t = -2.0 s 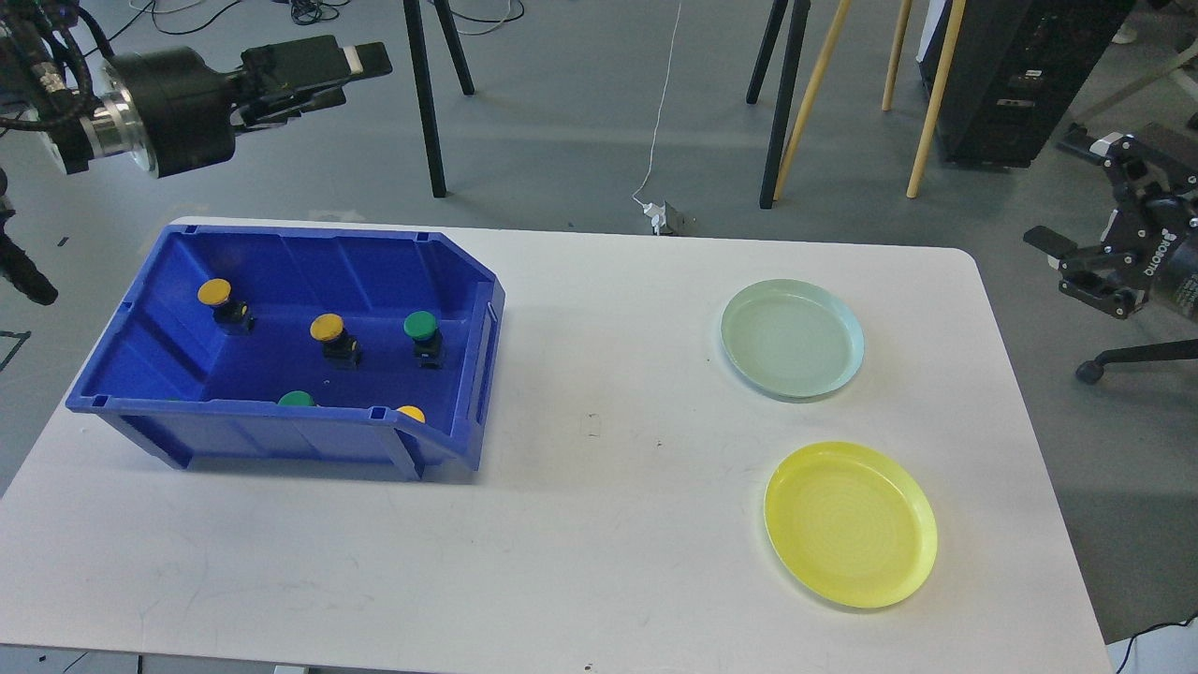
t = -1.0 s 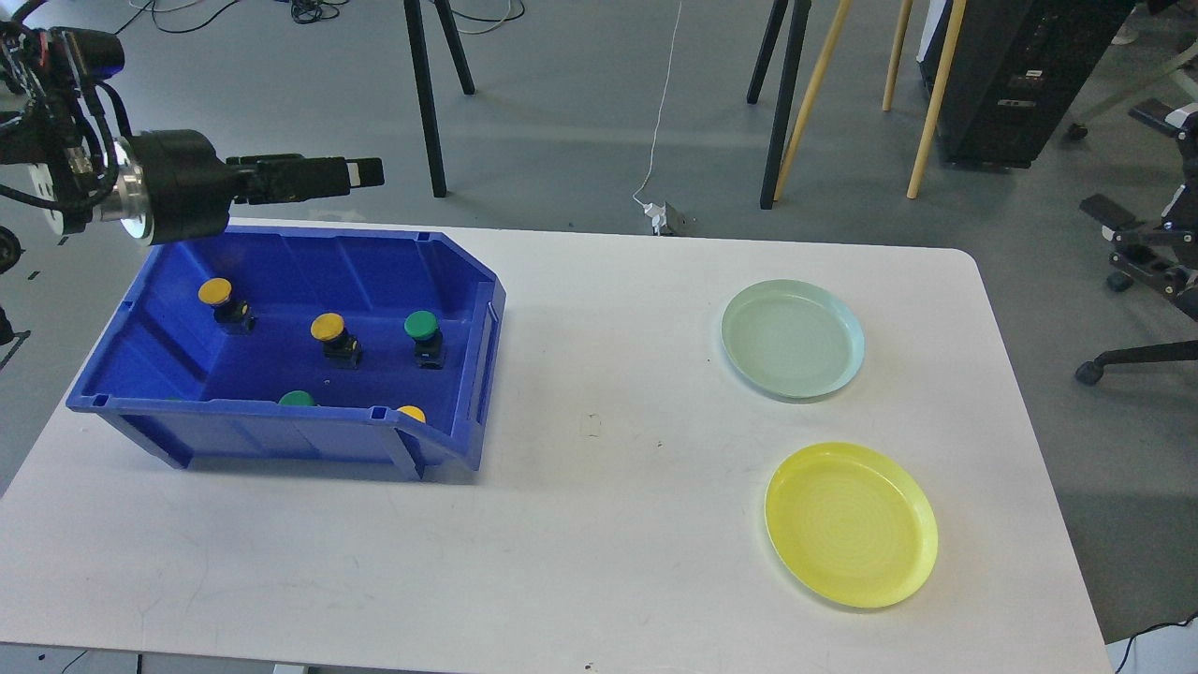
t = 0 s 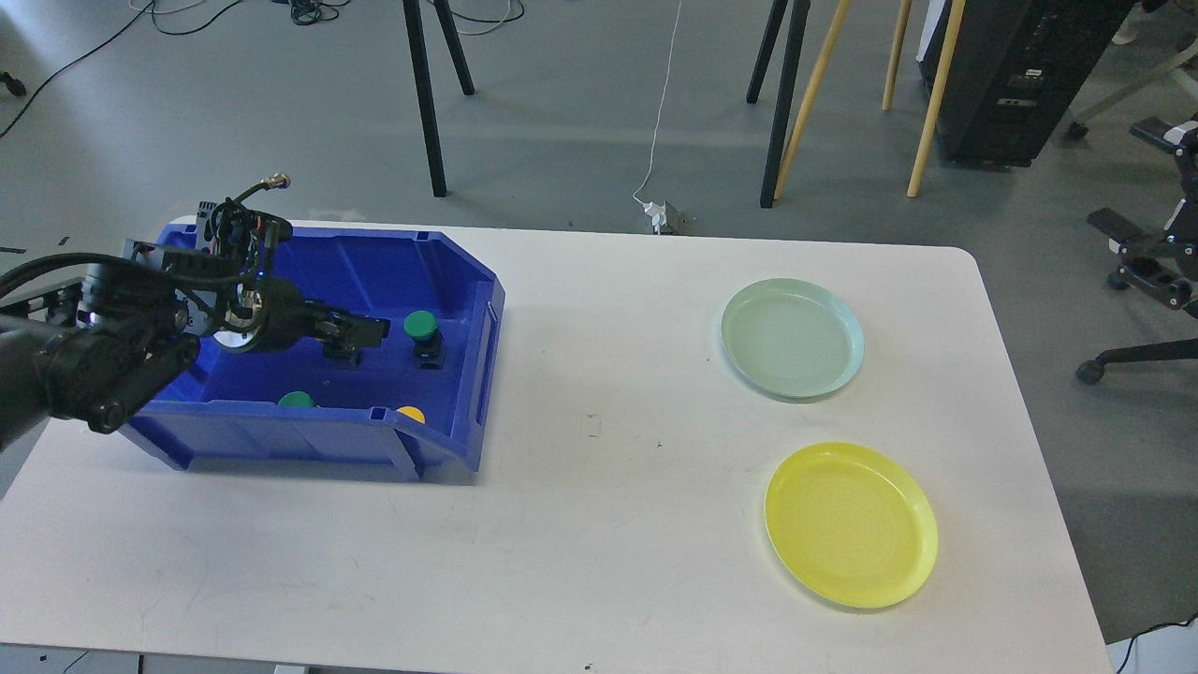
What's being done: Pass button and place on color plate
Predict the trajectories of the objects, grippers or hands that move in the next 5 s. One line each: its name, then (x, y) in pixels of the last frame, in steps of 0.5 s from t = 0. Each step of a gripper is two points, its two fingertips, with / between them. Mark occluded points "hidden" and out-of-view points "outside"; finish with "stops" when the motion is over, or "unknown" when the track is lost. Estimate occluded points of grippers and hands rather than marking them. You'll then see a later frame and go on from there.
yellow push button: (335, 341) (335, 341) (335, 341) (335, 341) (335, 341) (336, 340) (343, 338) (347, 324) (319, 263) (498, 74) (630, 38)
robot's left gripper: (374, 332)/(312, 315) (373, 331)/(311, 318) (375, 322)/(313, 311) (347, 325)/(283, 315) (369, 328)/(307, 320) (346, 336)/(290, 329) (341, 337)/(312, 333) (340, 320)/(316, 317) (301, 271)/(278, 270) (491, 31)/(476, 43) (625, 36)/(606, 31)
robot's right gripper: (1141, 128)/(1098, 212) (1130, 141)/(1090, 223) (1111, 145)/(1073, 225) (1101, 149)/(1066, 228) (1083, 155)/(1053, 232) (1076, 155)/(1047, 231) (1076, 155)/(1046, 232) (1059, 158)/(1031, 234) (1015, 143)/(985, 217) (954, 82)/(917, 167) (892, 81)/(847, 179)

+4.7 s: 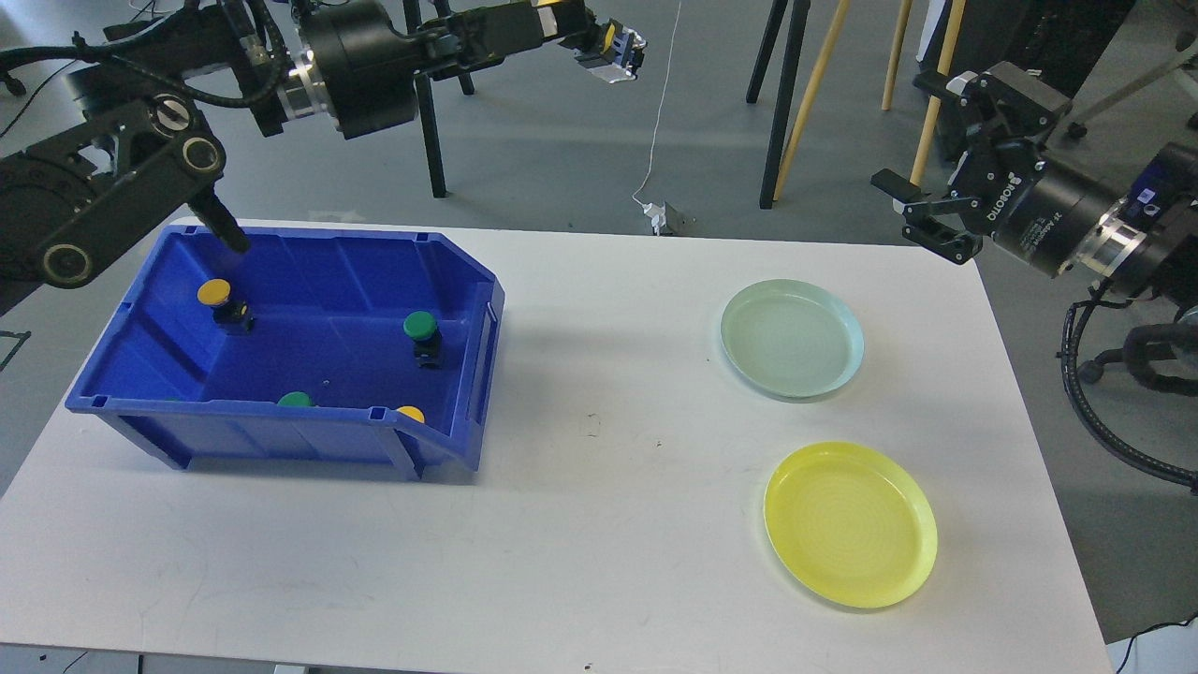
yellow push button: (597, 36) (654, 39) (689, 46) (720, 42) (752, 41) (755, 40) (756, 39) (818, 46) (888, 170) (893, 381) (835, 459)
robot's left gripper: (568, 27)/(551, 34) (660, 27)/(639, 19) (673, 42)/(653, 32) (708, 42)/(687, 27) (742, 49)/(720, 34) (746, 42)/(724, 27) (751, 41)/(722, 20) (758, 53)/(700, 12) outside outside outside
robot's right gripper: (921, 81)/(881, 172) (870, 86)/(824, 186) (875, 27)/(814, 139) outside/(768, 114) outside/(746, 96) (770, 3)/(737, 69) (759, 18)/(743, 50) (765, 11)/(749, 43) (937, 158)/(923, 188) (884, 414)/(883, 439) (865, 466)/(870, 519)

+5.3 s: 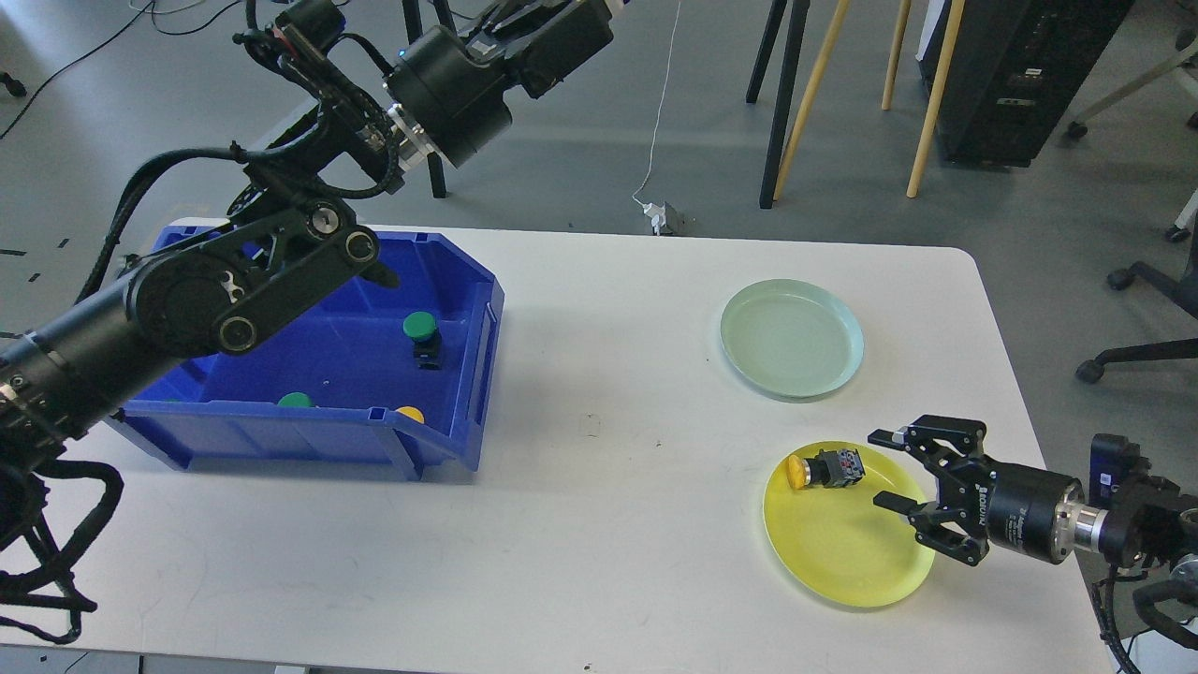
green push button: (423, 339) (423, 339) (423, 339) (423, 339) (423, 339) (423, 339) (414, 334) (366, 311) (307, 289) (498, 25) (657, 33)
robot's left gripper: outside (440, 207)/(387, 191) (384, 310)/(328, 280) (426, 326)/(373, 294) (436, 337)/(383, 307) (425, 334)/(382, 311) (414, 332)/(391, 319) (349, 304)/(323, 294) (299, 270)/(273, 265) outside/(454, 10) (657, 32)/(635, 43)
robot's right gripper: (876, 434)/(879, 497) (1027, 139)/(992, 214) outside/(1103, 59) (1081, 197)/(1058, 267) (1059, 243)/(1041, 311) (1052, 249)/(1035, 316) (1047, 252)/(1032, 319) (1041, 247)/(1025, 313) (992, 219)/(975, 284) (928, 89)/(897, 165) (737, 4)/(704, 98)

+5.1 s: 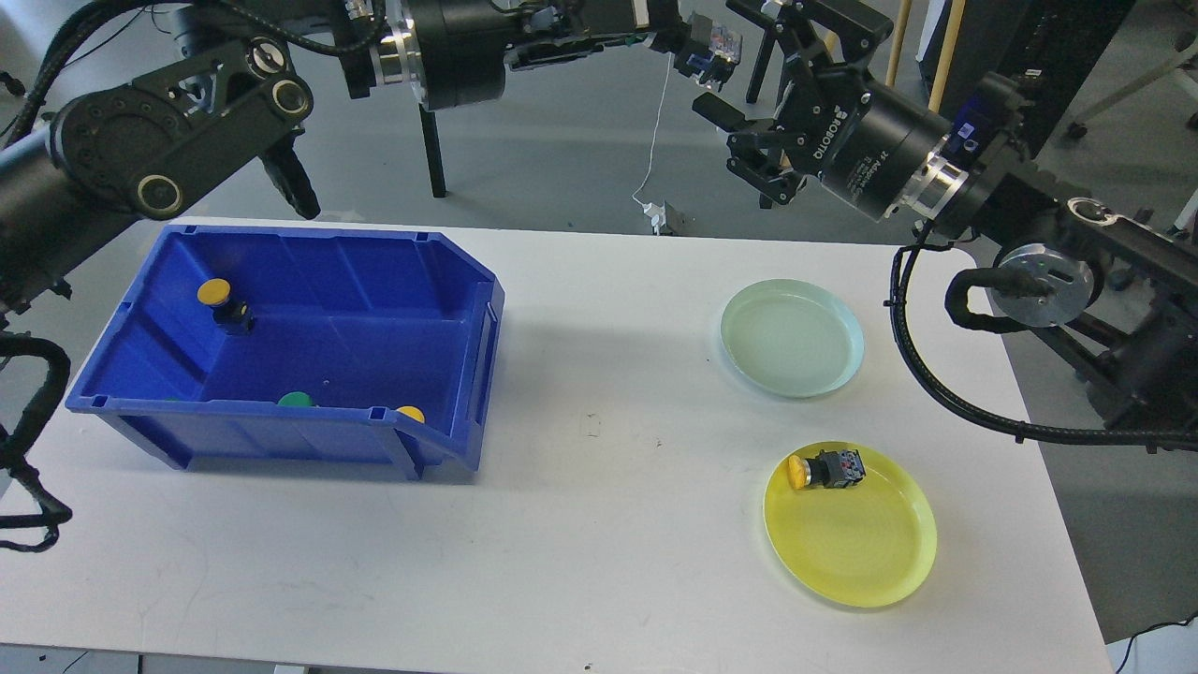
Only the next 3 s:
green push button: (694, 37) (722, 24) (720, 23) (736, 18) (836, 14) (861, 209) (838, 324)
robot's left gripper: (664, 18)/(642, 31) (689, 4)/(665, 18) outside/(668, 3) outside/(654, 18) outside/(560, 5) outside outside
robot's right gripper: outside/(697, 95) outside/(696, 68) outside/(703, 21) outside/(706, 14) outside (880, 243)/(878, 260) (850, 301)/(851, 344)

